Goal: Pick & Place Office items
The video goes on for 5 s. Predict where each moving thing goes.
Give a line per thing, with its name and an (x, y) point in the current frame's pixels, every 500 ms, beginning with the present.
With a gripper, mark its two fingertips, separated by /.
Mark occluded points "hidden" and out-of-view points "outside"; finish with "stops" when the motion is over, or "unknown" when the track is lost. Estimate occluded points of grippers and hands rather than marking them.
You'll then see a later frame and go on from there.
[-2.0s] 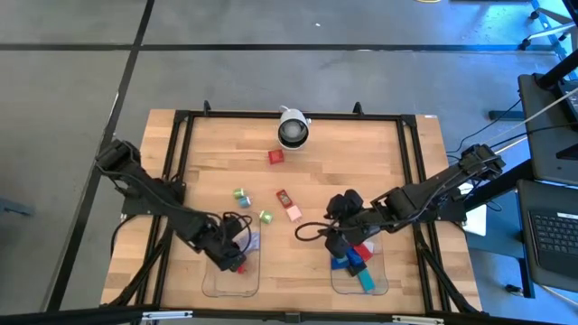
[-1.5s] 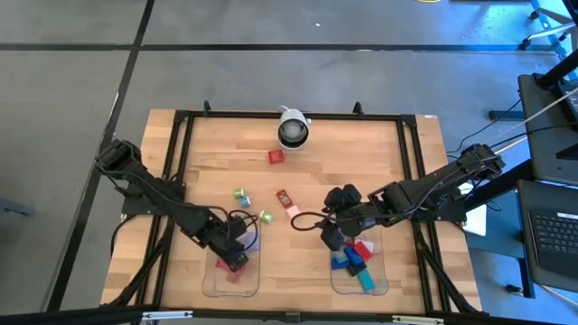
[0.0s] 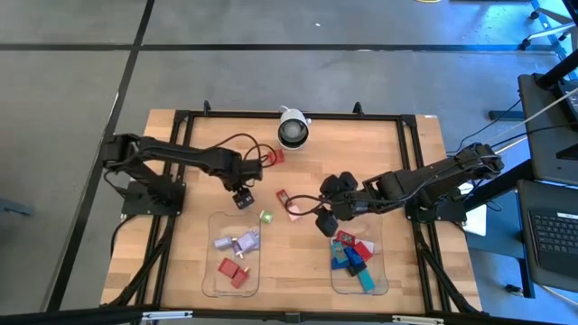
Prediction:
robot's left gripper: (237, 185)/(243, 196) (237, 190)/(242, 200) (238, 186)/(242, 196) (236, 185)/(241, 195) (232, 186)/(235, 195) (237, 188)/(240, 193) (262, 166)/(265, 171) (275, 161)/(277, 168) (271, 192)/(270, 200) (249, 244)/(248, 251) (238, 253)/(240, 259)

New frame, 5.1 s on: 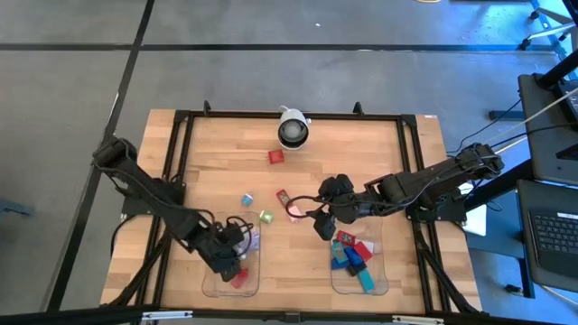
robot's left gripper: (236, 254)/(239, 260) (235, 253)/(240, 260) (238, 251)/(242, 262) (258, 210)/(262, 222) (257, 195)/(262, 206) (251, 196)/(254, 207) (251, 195)/(254, 205) (251, 195)/(254, 205) (251, 194)/(254, 205) (251, 194)/(254, 205) (254, 185)/(258, 196)
robot's right gripper: (307, 213)/(314, 200) (307, 212)/(314, 199) (306, 208)/(314, 196) (302, 203)/(312, 193) (292, 197)/(305, 189) (283, 197)/(296, 188) (277, 196)/(287, 184) (281, 201)/(291, 190) (285, 205)/(291, 198) (285, 202)/(290, 196) (288, 168)/(295, 161)

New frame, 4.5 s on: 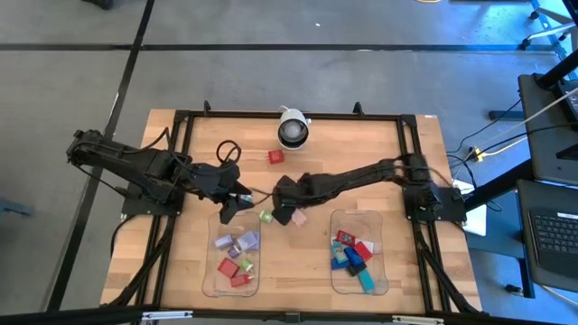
red rectangular eraser: hidden hidden hidden (317, 196) (337, 233) (348, 256) (345, 266) (341, 279) stops
robot's left gripper: (251, 194)/(254, 205) (254, 185)/(258, 196) (259, 171)/(265, 181) (266, 175)/(273, 185) (268, 186)/(274, 197) (268, 190)/(273, 201) (267, 193)/(273, 204) (263, 185)/(269, 196) (269, 164)/(277, 178) (275, 152)/(283, 163) (272, 153)/(280, 164)
robot's right gripper: (285, 202)/(290, 196) (288, 168)/(295, 161) (300, 160)/(307, 151) (319, 206)/(322, 196) (351, 246)/(355, 238) (351, 267)/(356, 261) (351, 270)/(359, 261) (350, 270)/(359, 260) (351, 267)/(360, 256) (357, 260)/(364, 249) (357, 259)/(365, 248)

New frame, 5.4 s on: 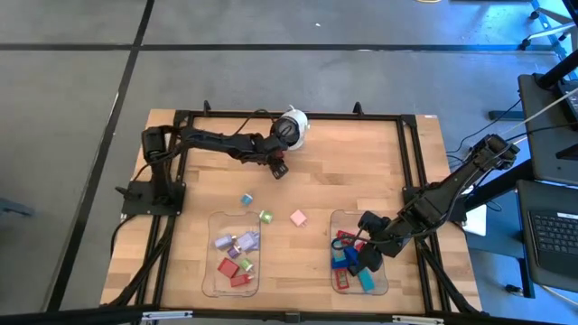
red square block: (275, 156) (285, 155) (290, 161) (287, 174) (278, 209) (251, 243) (243, 244) (240, 253) (235, 262) stops
robot's left gripper: (274, 154)/(280, 162) (283, 149)/(290, 158) (293, 156)/(296, 169) (289, 165)/(294, 180) (287, 206)/(287, 220) (248, 242)/(250, 253) (239, 241)/(244, 252) (238, 240)/(244, 253) (252, 191)/(260, 203) (250, 176)/(260, 185) (242, 187)/(250, 198)
robot's right gripper: (357, 259)/(365, 248) (356, 257)/(363, 246) (341, 232)/(350, 221) (332, 200)/(343, 192) (327, 196)/(337, 189) (320, 193)/(330, 186) (320, 189)/(330, 181) (319, 188)/(330, 180) (319, 185)/(330, 178) (318, 193)/(328, 185) (318, 194)/(328, 186)

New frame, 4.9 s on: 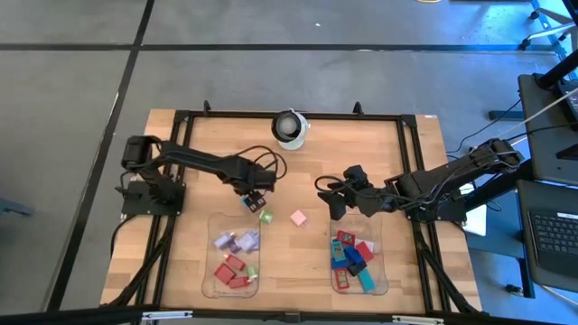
blue pencil sharpener: (247, 200) (247, 200) (247, 200) (245, 199) (244, 197) hidden (290, 171) (290, 185) (290, 196) hidden hidden
robot's left gripper: (243, 186)/(251, 197) (242, 190)/(250, 201) (242, 189)/(252, 198) (241, 194)/(251, 200) (242, 194)/(248, 199) (263, 186)/(268, 190) (295, 164)/(296, 170) (298, 166)/(298, 174) (294, 200)/(293, 208) (263, 241)/(264, 247) (237, 249)/(239, 255)
robot's right gripper: (318, 194)/(328, 186) (318, 194)/(328, 185) (318, 193)/(328, 185) (318, 194)/(328, 185) (318, 194)/(328, 185) (318, 194)/(328, 185) (319, 209)/(326, 197) stops

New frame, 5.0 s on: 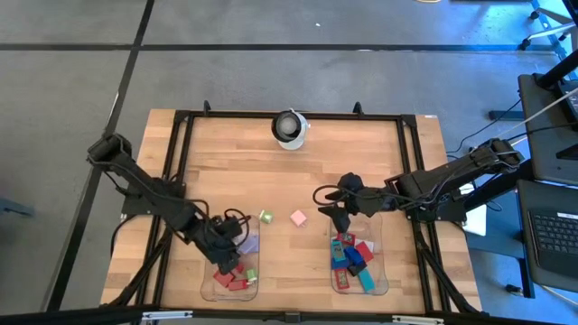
robot's left gripper: (237, 249)/(239, 255) (236, 250)/(239, 258) (239, 245)/(243, 256) (274, 204)/(278, 216) (283, 196)/(287, 209) (274, 197)/(279, 210) (262, 201)/(270, 213) (262, 203)/(270, 215) (263, 209)/(271, 220) (261, 212)/(270, 223) (257, 213)/(264, 221)

